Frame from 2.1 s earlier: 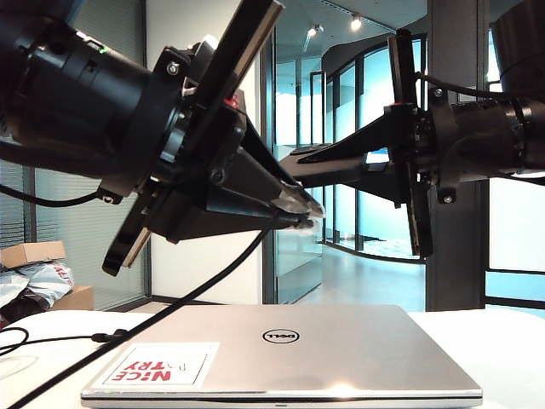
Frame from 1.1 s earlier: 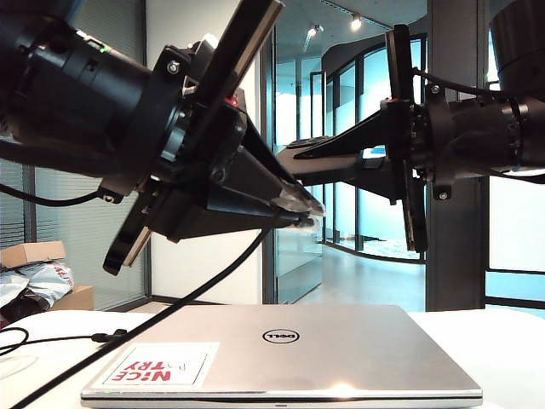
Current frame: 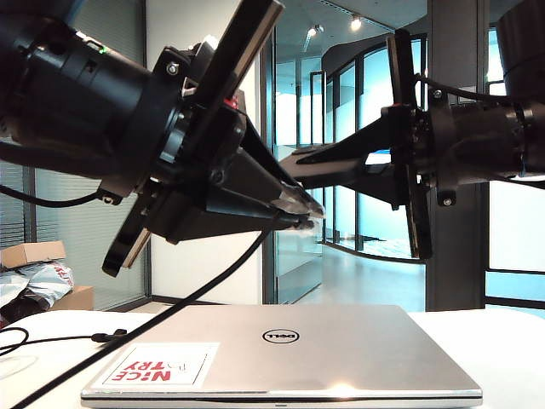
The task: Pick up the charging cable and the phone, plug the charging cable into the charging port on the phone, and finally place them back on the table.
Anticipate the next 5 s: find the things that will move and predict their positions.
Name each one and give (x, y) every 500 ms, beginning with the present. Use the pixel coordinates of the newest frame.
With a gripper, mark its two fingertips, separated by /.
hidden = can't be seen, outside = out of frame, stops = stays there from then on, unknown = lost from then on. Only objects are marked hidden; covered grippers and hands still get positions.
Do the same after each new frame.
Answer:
black smartphone: (318, 168) (318, 165) (318, 162) (320, 166) (319, 161) (318, 152) (318, 151) stops
black charging cable: (162, 315) (161, 316) (160, 316) (161, 318) (166, 320) (172, 321) (174, 323) (176, 324) (180, 326) (189, 331) (187, 330)
robot's left gripper: (316, 220)/(322, 213) (317, 218)/(323, 211) (317, 221)/(323, 213) (316, 227)/(322, 219) (319, 215)/(325, 208) (322, 219)/(328, 211) (321, 218)/(327, 211) (318, 218)/(324, 211) (332, 217)/(339, 209) (329, 226)/(336, 219) (323, 227)/(330, 219)
robot's right gripper: (298, 165)/(299, 170) (297, 153)/(298, 159) (296, 153)/(297, 159) (298, 171)/(299, 176) (297, 153)/(298, 158) (295, 146)/(295, 152) (296, 148)/(297, 153) stops

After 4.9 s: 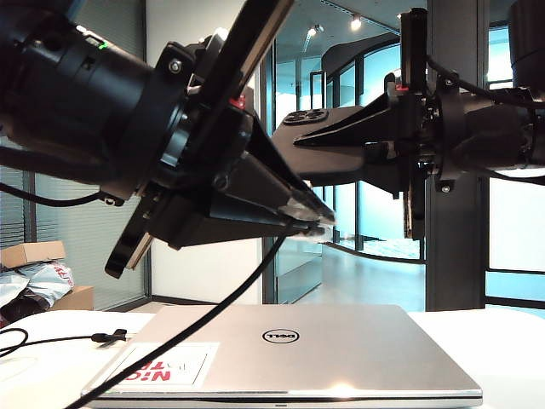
black smartphone: (317, 147) (322, 149) (325, 148) (329, 144) (327, 142) (325, 142) (322, 141) (328, 141) (323, 139) (320, 142) (356, 166)
black charging cable: (189, 331) (183, 327) (179, 324) (179, 324) (179, 324) (180, 325) (183, 328) (179, 324) (190, 328) (202, 336) (229, 337)
robot's right gripper: (296, 145)/(297, 151) (301, 145)/(301, 151) (304, 139)/(304, 145) (312, 139)/(312, 144) (311, 138)/(311, 144) (303, 141)/(303, 147) (301, 139)/(301, 144) (305, 137)/(306, 142) (299, 136)/(299, 142) (295, 136)/(296, 142) (295, 152)/(295, 158)

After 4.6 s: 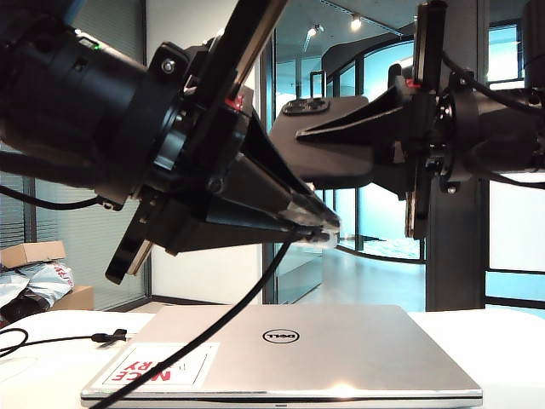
black smartphone: (320, 143) (368, 174) (416, 204) (459, 248) (493, 312) (506, 347) (505, 364) (504, 375) stops
black charging cable: (204, 337) (238, 336) (272, 335) (218, 344) (87, 350) (35, 353) stops
robot's left gripper: (328, 228)/(334, 220) (309, 227)/(350, 178) (304, 18)/(311, 3) outside outside outside outside (200, 3)/outside (188, 120)/(192, 117) (184, 71)/(187, 68) (14, 46)/(18, 44)
robot's right gripper: (295, 143)/(296, 149) (301, 160)/(302, 166) (410, 209)/(412, 213) (474, 228)/(478, 231) (501, 296)/(506, 298) (497, 359)/(542, 376) (528, 275)/outside outside outside stops

